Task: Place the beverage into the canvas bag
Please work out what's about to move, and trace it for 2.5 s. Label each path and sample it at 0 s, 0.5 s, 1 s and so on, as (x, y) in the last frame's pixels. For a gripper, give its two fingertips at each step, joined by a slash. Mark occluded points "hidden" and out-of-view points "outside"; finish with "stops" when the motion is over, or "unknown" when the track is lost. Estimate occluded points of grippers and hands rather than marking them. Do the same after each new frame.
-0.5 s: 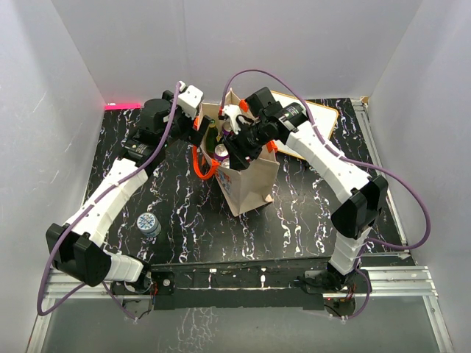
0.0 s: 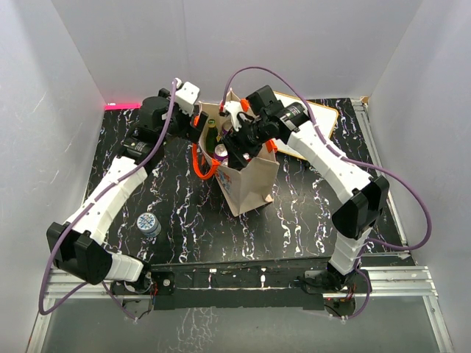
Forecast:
robot's left gripper: (176, 109)/(202, 123) (145, 101)/(174, 106) (130, 92)/(159, 96) (117, 90)/(146, 92) (121, 108)/(150, 112) (109, 121)/(140, 121)
robot's right gripper: (229, 166)/(240, 152) (260, 108)/(283, 95) (299, 85)/(328, 81) (302, 83)/(332, 78) (300, 93)/(330, 89) (307, 103)/(338, 97)

